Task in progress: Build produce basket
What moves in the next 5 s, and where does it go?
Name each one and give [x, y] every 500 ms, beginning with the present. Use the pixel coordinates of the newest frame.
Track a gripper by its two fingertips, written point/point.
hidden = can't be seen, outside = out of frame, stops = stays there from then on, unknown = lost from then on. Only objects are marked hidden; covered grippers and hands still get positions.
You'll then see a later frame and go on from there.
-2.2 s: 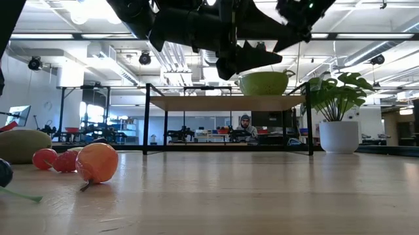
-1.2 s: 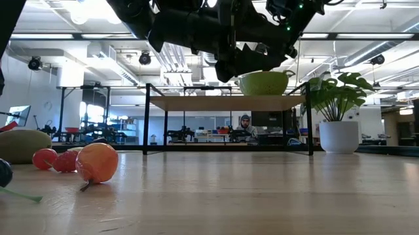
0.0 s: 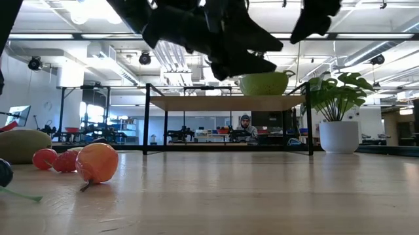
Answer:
red cherry: [45, 159] [45, 159] [45, 159] [45, 159] [45, 159] [45, 159] [43, 153] [72, 108] [198, 27] [215, 21] [233, 15]
robot's left gripper: [272, 68]/[278, 49] [218, 76]/[217, 62] [95, 100]/[80, 94] [62, 114]/[34, 116] [62, 151]/[32, 158] [53, 161]/[35, 166] [43, 160]/[28, 163] [83, 119]/[73, 117] [210, 29]/[212, 24] [230, 28]/[233, 20] [242, 22]/[244, 13]
robot's right gripper: [291, 39]/[291, 43] [302, 62]/[302, 64] [298, 64]/[297, 67] [296, 63]/[296, 65] [295, 62]/[295, 64] [295, 62]/[295, 64] [295, 61]/[295, 64] [295, 61]/[295, 64] [298, 60]/[297, 61] [285, 24]/[283, 29] outside

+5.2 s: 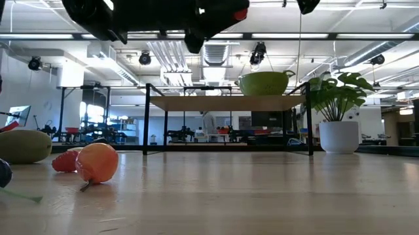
red cherry: [240, 12] [250, 11] [259, 10] [253, 9] hidden [260, 29] [265, 59] hidden hidden hidden hidden
robot's left gripper: [246, 17]/[249, 7] [264, 12]/[267, 2] [264, 13]/[267, 3] [264, 14]/[267, 2] [263, 25]/[269, 3] [263, 25]/[269, 4] [262, 27]/[269, 5] [262, 31]/[269, 10] [262, 31]/[269, 10] [262, 31]/[269, 10] [261, 40]/[268, 21]
robot's right gripper: outside outside outside outside outside [265, 11]/[265, 11] [267, 46]/[267, 46] [261, 70]/[261, 70] [262, 71]/[262, 71] [259, 70]/[261, 71] [256, 48]/[259, 51]

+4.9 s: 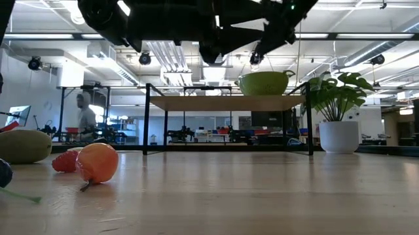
red raspberry: [67, 162] [67, 162] [67, 162] [67, 162] [67, 162] [67, 162] [66, 162] [62, 163] [95, 138] [139, 102] [203, 37]
robot's left gripper: [262, 36]/[269, 16] [246, 51]/[247, 33] [193, 68]/[185, 54] [118, 103]/[111, 91] [86, 127]/[61, 129] [79, 146]/[53, 157] [82, 159]/[57, 174] [75, 164]/[62, 171] [74, 162]/[64, 167] [155, 98]/[151, 101] [217, 40]/[214, 50]
robot's right gripper: [257, 54]/[260, 56] [264, 38]/[265, 42] [289, 56]/[288, 59] [294, 64]/[293, 67] [291, 60]/[289, 65] [289, 59]/[287, 63] [289, 60]/[288, 62] [288, 60]/[288, 62] [289, 60]/[288, 63] [292, 49]/[289, 55] [302, 16]/[296, 30]

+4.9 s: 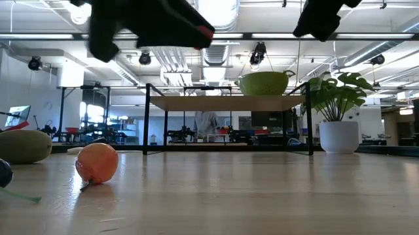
red raspberry: [203, 37] hidden hidden hidden hidden hidden hidden [278, 20] [281, 38] hidden hidden
robot's left gripper: [212, 35]/[210, 44] outside/[243, 9] outside outside outside outside outside outside outside [238, 26]/[251, 15] [231, 36]/[243, 26]
robot's right gripper: [302, 24]/[297, 36] [297, 15]/[291, 26] outside/[268, 14] outside/[261, 6] outside/[258, 5] outside outside [274, 14]/[272, 23] [277, 35]/[277, 41] [271, 57]/[274, 59] [264, 74]/[268, 75]

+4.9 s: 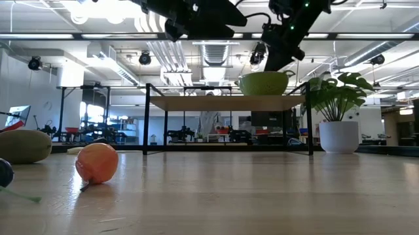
small dark berry: hidden hidden hidden hidden hidden hidden hidden [133, 128] [195, 54] [248, 9] [267, 9]
robot's left gripper: [231, 35]/[243, 25] [231, 36]/[243, 27] [206, 47]/[212, 42] [154, 83]/[143, 86] [113, 125]/[95, 131] [109, 154]/[91, 161] [106, 161]/[94, 165] [124, 144]/[118, 147] [208, 31]/[207, 36] outside/[256, 7] [266, 6]/[267, 17]
robot's right gripper: [265, 73]/[269, 74] [263, 71]/[268, 73] [273, 56]/[277, 59] [290, 61]/[291, 65] [299, 78]/[299, 80] [295, 77]/[296, 81] [295, 78]/[296, 81] [294, 73]/[294, 77] [283, 29]/[280, 37] [282, 5]/[275, 23] [267, 1]/[260, 22]

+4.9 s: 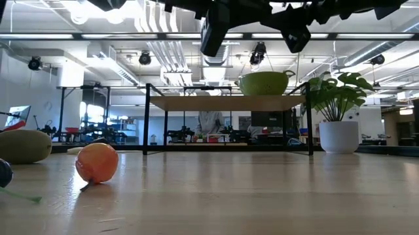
small dark berry: [266, 9] [270, 9] [272, 8] [271, 13] [273, 29] [274, 50] hidden hidden hidden hidden hidden
robot's left gripper: [266, 5]/[267, 15] [269, 4]/[271, 15] outside/[272, 9] outside/[274, 12] outside/[263, 5] [246, 23]/[258, 30] [246, 26]/[257, 32] [246, 26]/[257, 33] [234, 26]/[240, 33] [196, 30]/[180, 25] [72, 60]/outside
robot's right gripper: [268, 0]/[261, 21] outside/[258, 15] outside/[258, 9] outside/[259, 8] [266, 26]/[265, 33] [271, 48]/[274, 50] [270, 69]/[273, 70] [269, 71]/[274, 73] [269, 53]/[274, 56] [282, 40]/[282, 46] [289, 41]/[288, 46]

